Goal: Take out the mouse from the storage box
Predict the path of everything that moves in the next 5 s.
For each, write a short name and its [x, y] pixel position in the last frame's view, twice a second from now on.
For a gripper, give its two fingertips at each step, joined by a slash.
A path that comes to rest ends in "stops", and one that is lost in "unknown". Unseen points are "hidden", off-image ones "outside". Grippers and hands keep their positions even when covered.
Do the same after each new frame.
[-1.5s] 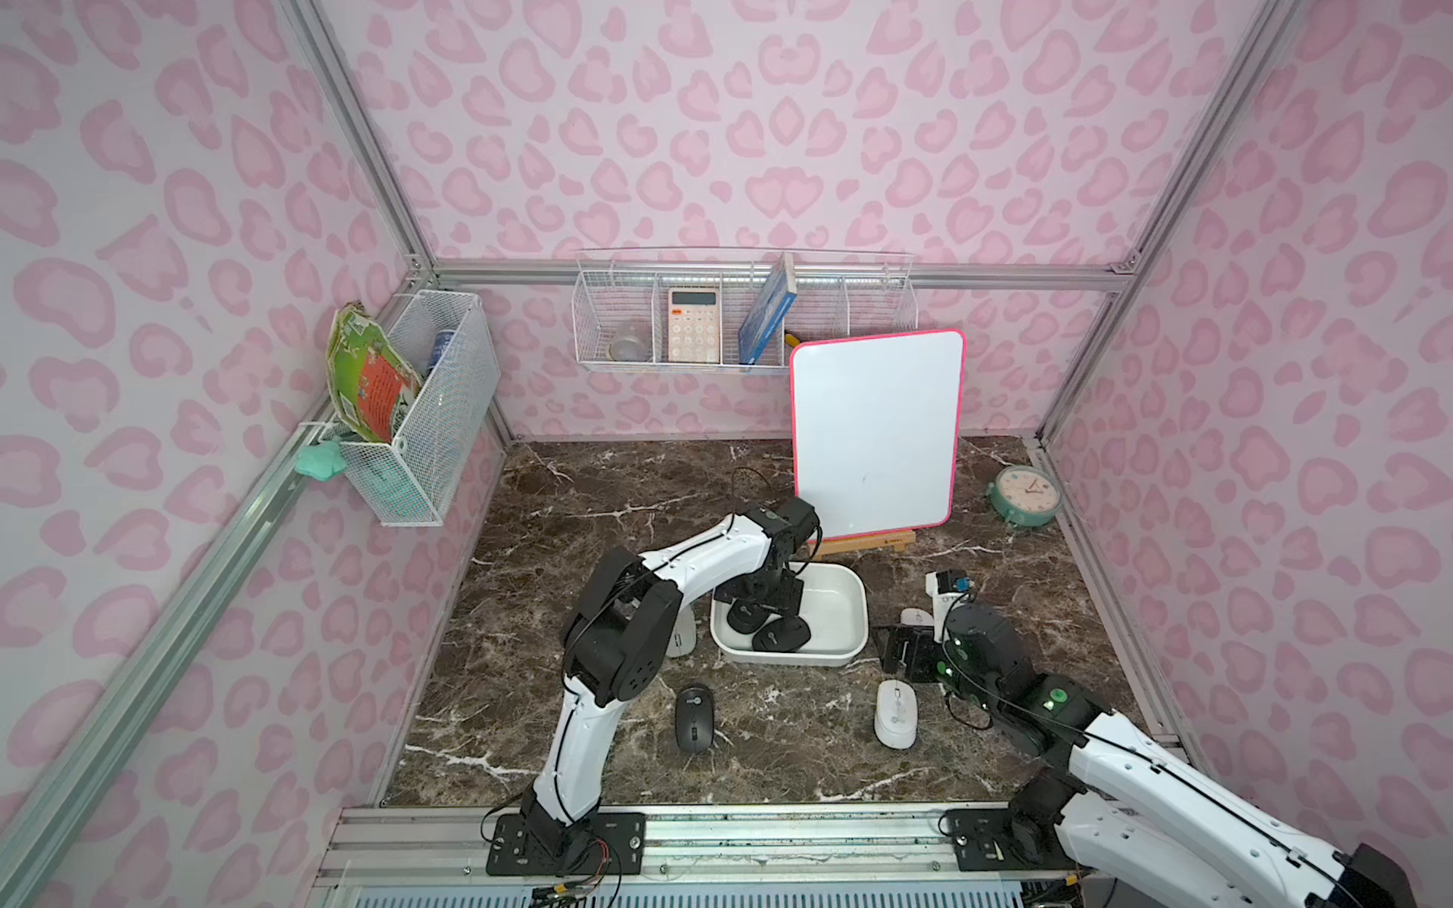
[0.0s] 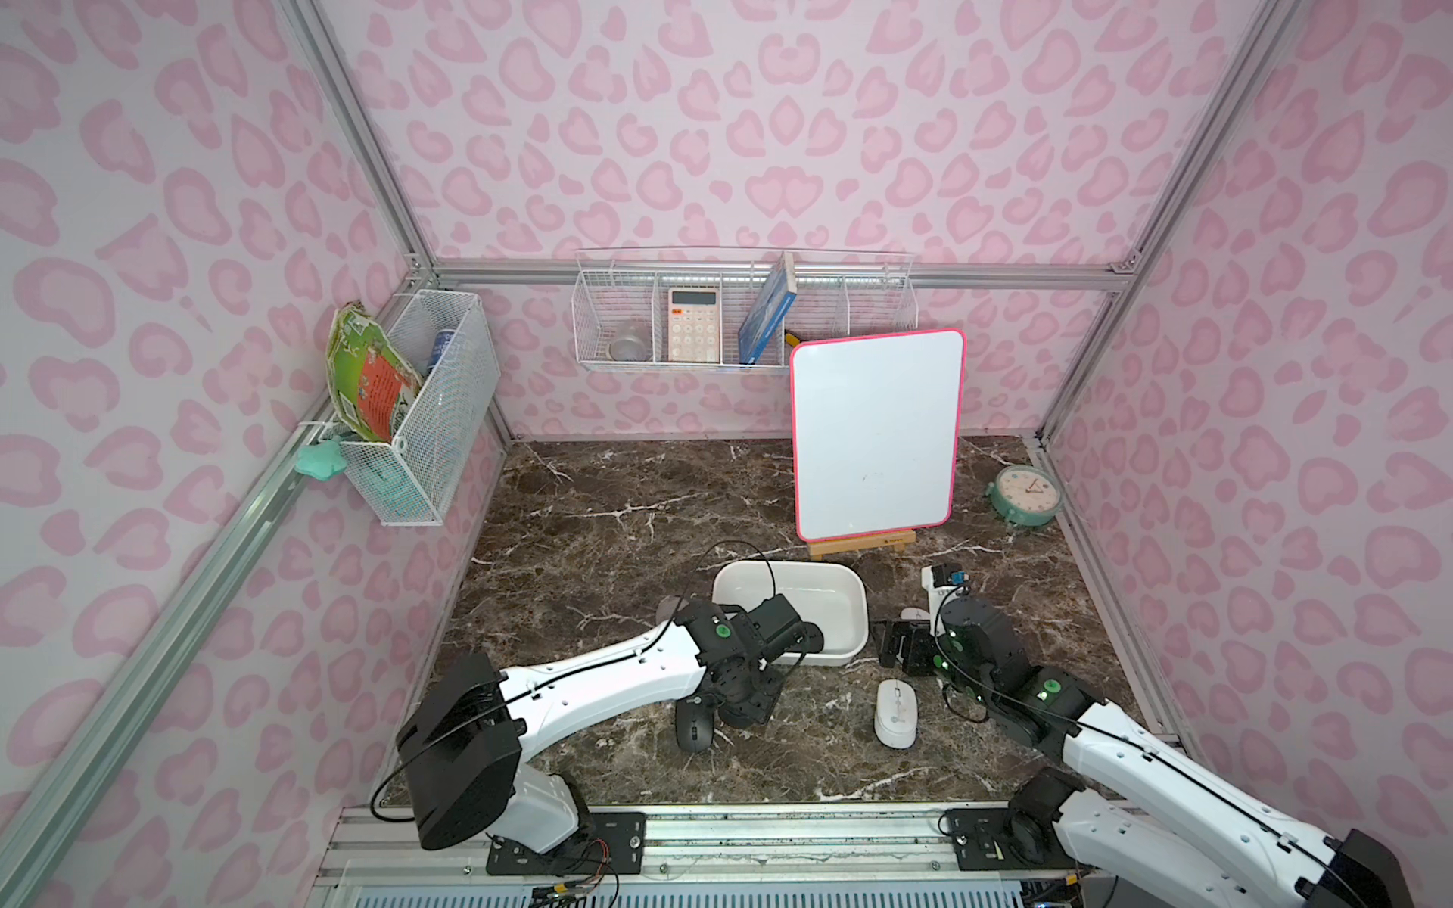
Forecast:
black computer mouse: [751, 697] [756, 712] [761, 726] stops
robot's left gripper: [736, 684]/[771, 701] [745, 711]/[778, 731] [745, 706]/[788, 730] [731, 676]/[780, 698] [689, 660]/[741, 667] [680, 660]/[733, 667] stops
robot's right gripper: [871, 625]/[924, 625] [866, 621]/[917, 620] [865, 621]/[917, 619] [823, 636]/[873, 619] [799, 641]/[842, 616] [790, 643]/[825, 619] [779, 620]/[813, 600] [765, 616]/[800, 587] stops

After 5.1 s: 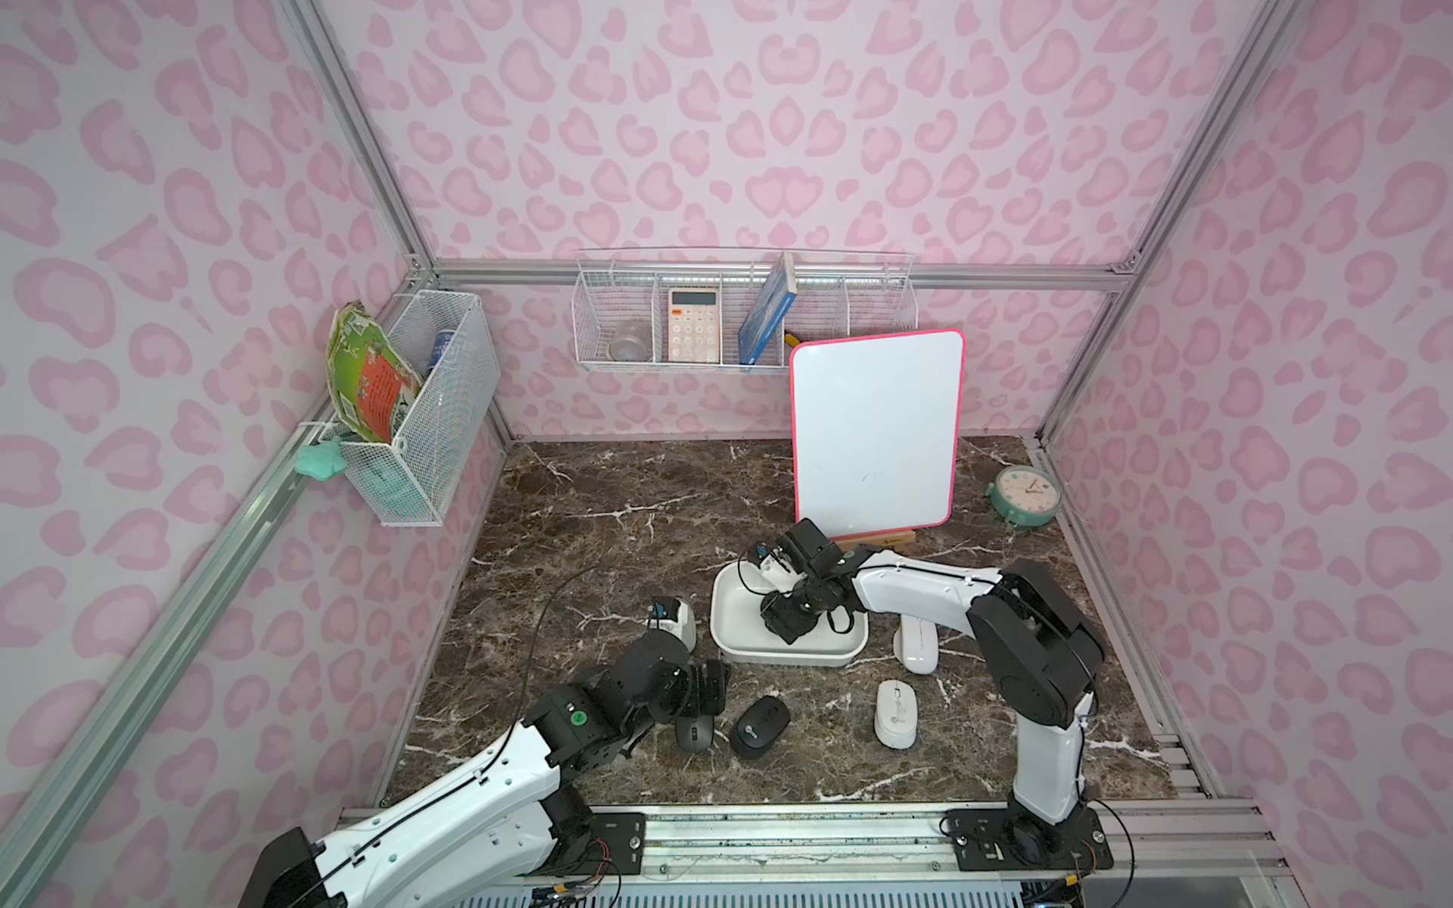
black computer mouse: [788, 615] [790, 607] [794, 610] [801, 651] [814, 701] [824, 727] stops
robot's left gripper: [675, 662]/[729, 666] [672, 663]/[726, 665] [659, 655]/[714, 654] [642, 652]/[698, 648] [638, 650]/[694, 644] [630, 650]/[687, 644] [630, 650]/[688, 643] [625, 651]/[682, 642] [587, 639]/[648, 621] [533, 589]/[592, 556] [508, 588]/[564, 559]
robot's right gripper: [769, 625]/[798, 593] [777, 623]/[797, 601] [775, 605]/[798, 581] [781, 658]/[804, 628] [792, 712]/[817, 681] [806, 737]/[832, 708] [814, 750]/[840, 723] [803, 749]/[845, 707] [801, 676]/[854, 638] [893, 554]/[957, 548] [956, 531]/[1021, 541]

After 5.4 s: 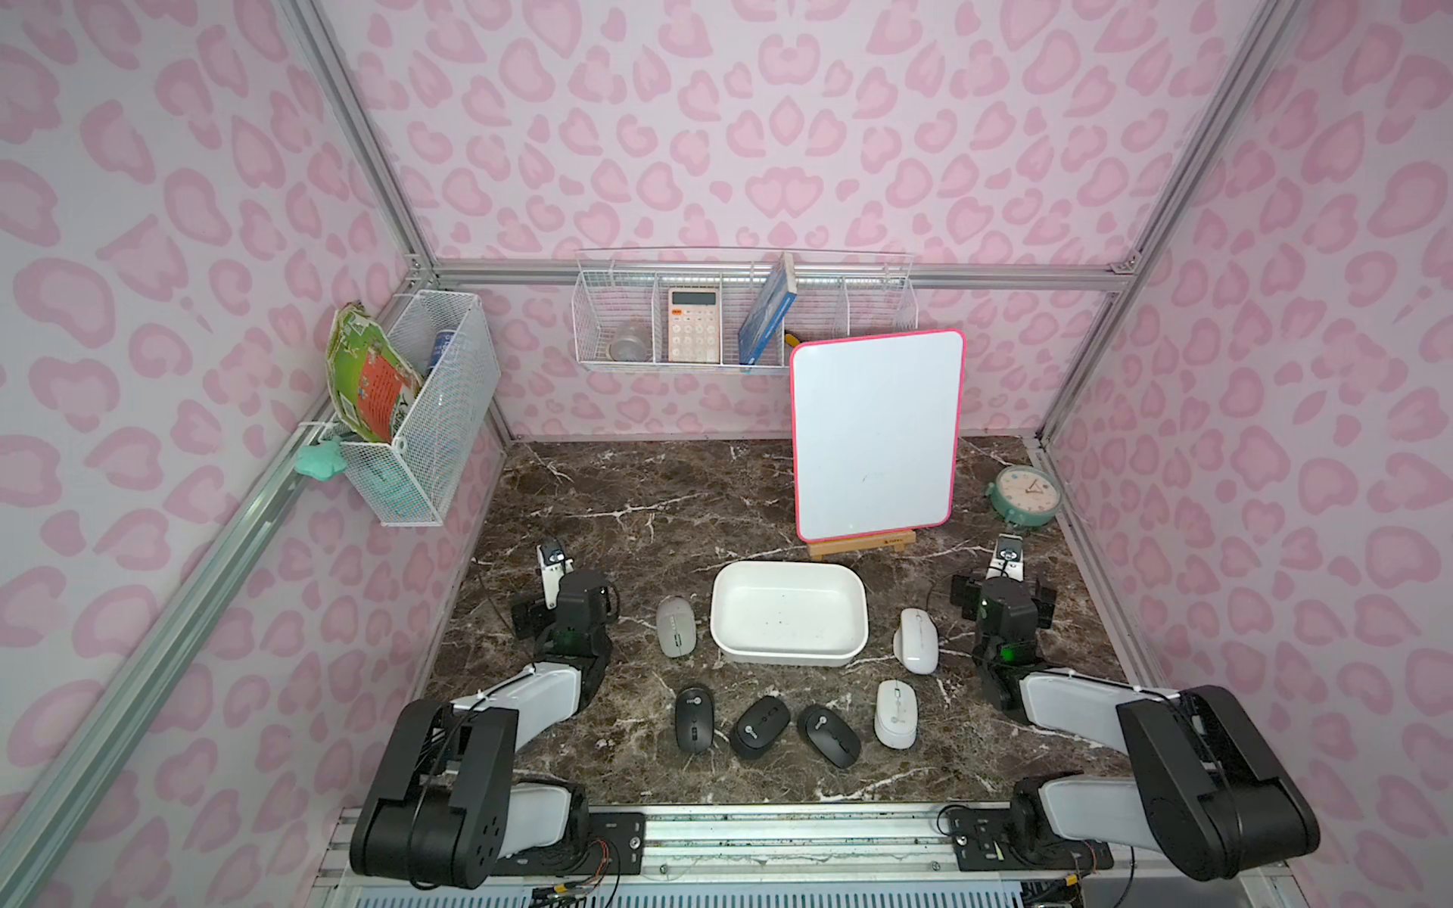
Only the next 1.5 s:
robot's left gripper: [518, 600]/[574, 578] [542, 578]/[599, 565] [534, 570]/[588, 553] [536, 575]/[588, 556]

